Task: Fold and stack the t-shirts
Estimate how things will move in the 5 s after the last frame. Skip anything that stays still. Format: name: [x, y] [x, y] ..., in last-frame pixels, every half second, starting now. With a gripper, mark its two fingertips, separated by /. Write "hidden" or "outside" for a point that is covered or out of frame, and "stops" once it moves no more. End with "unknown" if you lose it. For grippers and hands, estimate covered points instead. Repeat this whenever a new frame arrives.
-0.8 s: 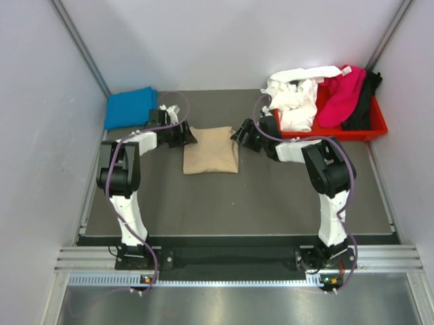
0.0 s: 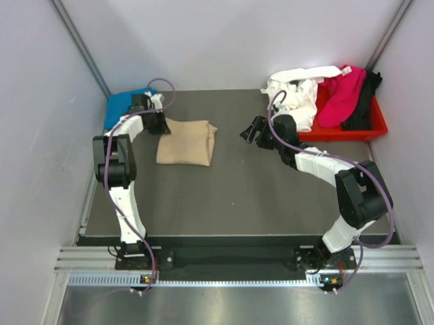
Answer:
folded tan t-shirt: [186, 142] [154, 123] [145, 114] [136, 105] [125, 98] [125, 98] [124, 99] [122, 101] [121, 106] stops
robot's left gripper: [170, 133]/[170, 133] [138, 108]/[138, 108] [129, 97]/[129, 97] [119, 83]/[119, 83] [112, 79]/[112, 79] [111, 83]/[111, 83] [112, 84]/[112, 84] [106, 87]/[106, 87] [90, 88]/[110, 89] [128, 96]/[144, 98] [132, 103]/[136, 103]
robot's right gripper: [242, 134]/[256, 138] [251, 138]/[267, 141] [255, 140]/[271, 143] [258, 143]/[275, 146] [258, 143]/[275, 147] [259, 141]/[275, 144] [260, 138]/[277, 141] [260, 140]/[277, 142] [259, 138]/[276, 140] [260, 143]/[277, 145] [260, 144]/[277, 146]

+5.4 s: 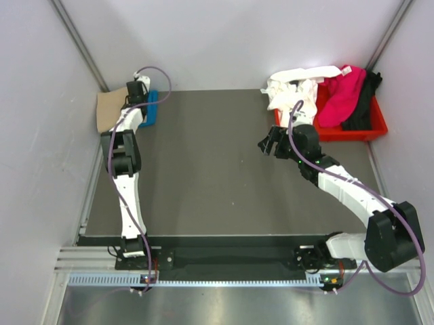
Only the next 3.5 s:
folded tan t-shirt: [121, 108] [127, 108] stops
robot's left gripper: [137, 107]/[137, 107] [147, 109]/[147, 109] [147, 108]/[160, 112] [163, 108]/[174, 112] [129, 104]/[140, 107] [136, 114]/[151, 118] [137, 134]/[158, 143] [131, 183]/[153, 191]
robot's right gripper: [260, 144]/[276, 145] [260, 144]/[276, 145] [259, 144]/[276, 146] [259, 144]/[276, 145] [259, 146]/[276, 147] [259, 146]/[275, 147] [264, 153]/[283, 153] [279, 171]/[300, 172]

